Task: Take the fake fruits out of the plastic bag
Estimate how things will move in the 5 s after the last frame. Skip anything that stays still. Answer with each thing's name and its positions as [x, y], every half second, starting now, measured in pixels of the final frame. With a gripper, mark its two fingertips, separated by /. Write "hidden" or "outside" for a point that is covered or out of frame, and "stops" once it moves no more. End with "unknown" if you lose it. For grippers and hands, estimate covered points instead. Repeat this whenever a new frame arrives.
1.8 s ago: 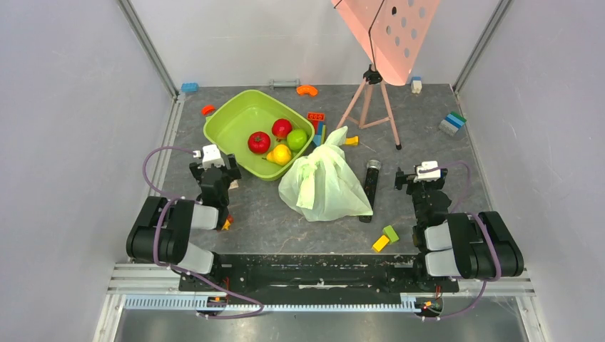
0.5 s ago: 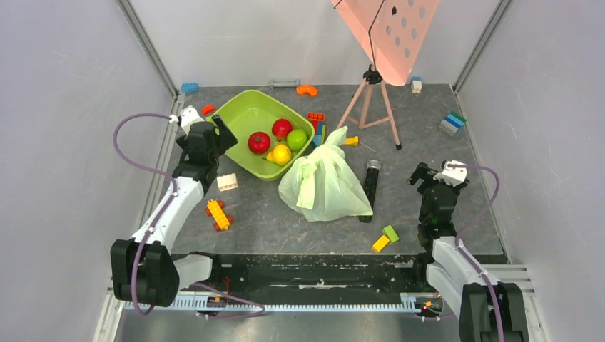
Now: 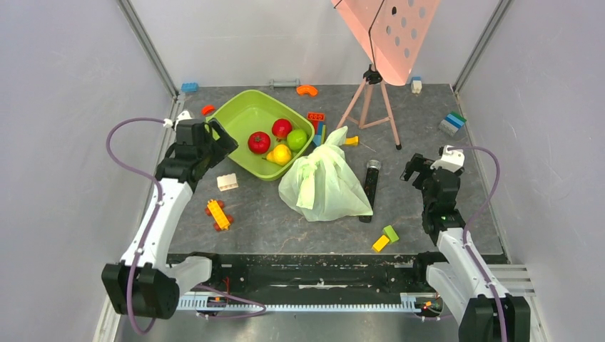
robot's left gripper: [214, 159]/[235, 142] [212, 156]/[236, 143] [214, 159]/[237, 146] [218, 147]/[243, 136] [269, 142]/[292, 141] [282, 160]/[302, 161] [287, 162]/[305, 164] [289, 165]/[306, 168] [295, 164]/[307, 167] [301, 165]/[301, 165] [287, 170]/[287, 170]
robot's right gripper: [408, 162]/[435, 170] [402, 166]/[428, 171] [390, 160]/[415, 165] [394, 156]/[420, 159] [353, 160]/[373, 151] [320, 165]/[341, 152] [325, 160]/[340, 152] [332, 160]/[332, 159] [327, 165]/[327, 165] [336, 160]/[336, 160] [361, 164]/[362, 164]

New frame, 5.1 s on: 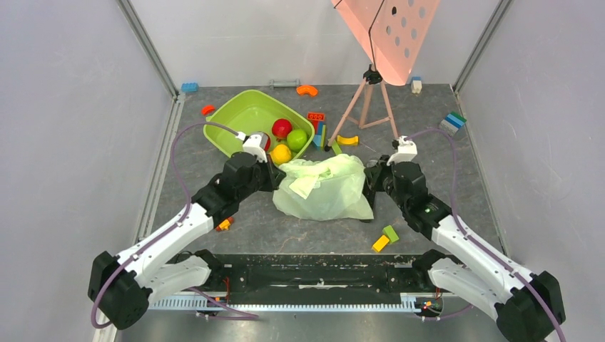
robot's right gripper: [367, 169]/[368, 169] [367, 175]/[386, 174] [336, 157]/[357, 145] [315, 171]/[334, 156] [329, 172]/[330, 172] [346, 168]/[346, 168] [364, 171]/[364, 171] [342, 168]/[367, 159] [332, 170]/[352, 153] [339, 166]/[341, 164] [348, 166]/[348, 166]

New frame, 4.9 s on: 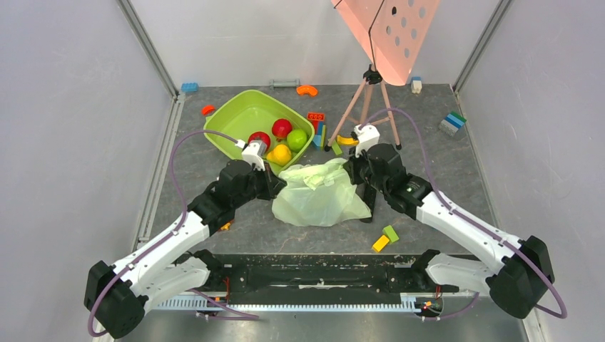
robot's left gripper: [285, 182]/[285, 182] [285, 183]/[285, 183] [281, 186]/[284, 186] [286, 166]/[307, 176] [300, 177]/[320, 193] [301, 172]/[315, 183] [309, 178]/[309, 178] [290, 180]/[290, 180] stops
robot's right gripper: [346, 164]/[346, 164] [355, 173]/[355, 173] [369, 179]/[369, 179] [355, 169]/[355, 169] [339, 165]/[339, 165] [338, 168]/[338, 168] [342, 166]/[342, 166] [351, 172]/[363, 171] [338, 173]/[354, 155] [330, 173]/[340, 151] [324, 165]/[324, 164]

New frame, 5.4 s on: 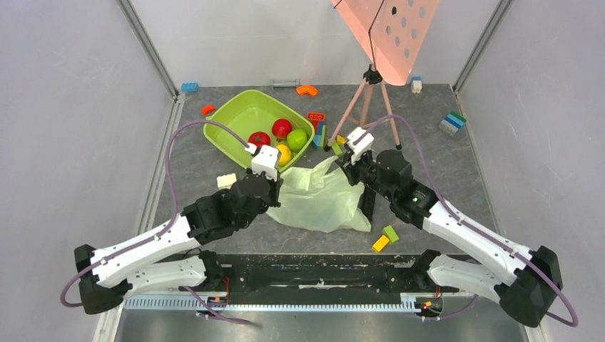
pale green plastic bag: [319, 197] [319, 199] [318, 201] [319, 201] [326, 170] [330, 165] [332, 179] [331, 180] [330, 180] [328, 190] [328, 191]
robot's left gripper: [281, 179]/[281, 179] [271, 179]/[278, 180] [274, 170]/[301, 181] [292, 170]/[299, 174] [289, 115]/[289, 115] [297, 136]/[297, 136] [294, 173]/[294, 173] [296, 168]/[296, 168] [292, 166]/[292, 166] [292, 169]/[292, 169] [291, 172]/[291, 172]
robot's right gripper: [336, 158]/[336, 158] [349, 169]/[349, 169] [338, 171]/[338, 171] [336, 171]/[336, 171] [345, 122]/[345, 122] [368, 139]/[368, 139] [363, 165]/[384, 159] [331, 138]/[341, 132] [306, 161]/[306, 161] [321, 200]/[321, 200] [334, 196]/[335, 195]

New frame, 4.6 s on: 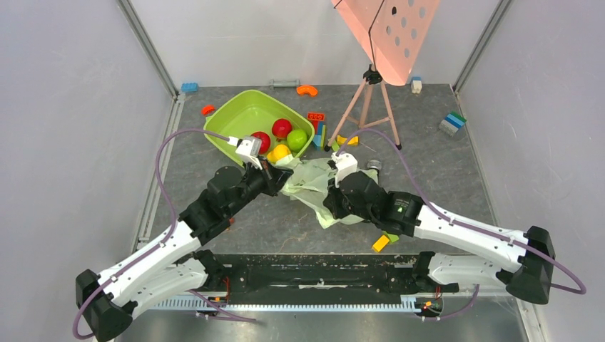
robot's left gripper: [292, 169]/[292, 169] [290, 173]/[290, 173] [278, 170]/[291, 173] [275, 159]/[280, 160] [316, 185]/[316, 185] [324, 192]/[324, 192] [323, 184]/[323, 184] [315, 179]/[315, 179] [299, 188]/[299, 188] stops
robot's right gripper: [324, 201]/[324, 201] [335, 195]/[337, 195] [327, 191]/[329, 190] [324, 183]/[326, 183] [322, 179]/[324, 178] [325, 180]/[326, 180] [325, 180]/[327, 179] [336, 182]/[337, 181] [363, 165]/[364, 165] [343, 161]/[344, 160] [311, 179]/[313, 179]

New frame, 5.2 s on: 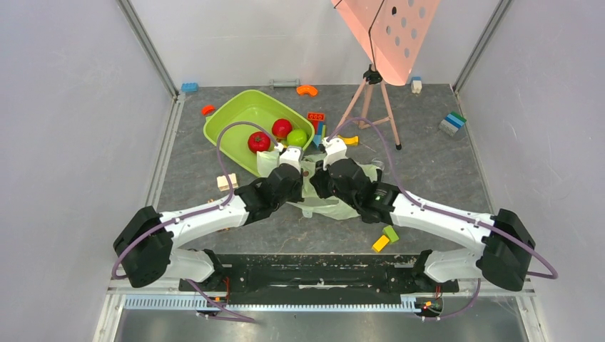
pale green plastic bag: [325, 185] [326, 187] [328, 189] [326, 187] [328, 183] [332, 182] [334, 181] [337, 181] [334, 186] [340, 190] [340, 186]
black cylinder with silver cap: [373, 192] [373, 192] [373, 192] [374, 192] [376, 193] [383, 195] [388, 196] stops
robot's left gripper: [303, 186]/[303, 186] [302, 187]/[302, 187] [308, 185]/[308, 185] [320, 183]/[320, 183] [320, 188]/[320, 188] [308, 186]/[308, 186] [300, 186]/[300, 186] [301, 182]/[301, 182] [320, 181]/[320, 181] [324, 176]/[324, 176] [323, 176]/[323, 176]
robot's right gripper: [311, 179]/[313, 178] [325, 187]/[326, 187] [328, 191]/[330, 190] [328, 183]/[330, 183] [344, 177]/[349, 175] [363, 168]/[378, 166] [377, 163]/[398, 161] [355, 160]/[373, 153] [338, 178]/[347, 174] [352, 192]/[368, 188] [355, 176]/[371, 171]

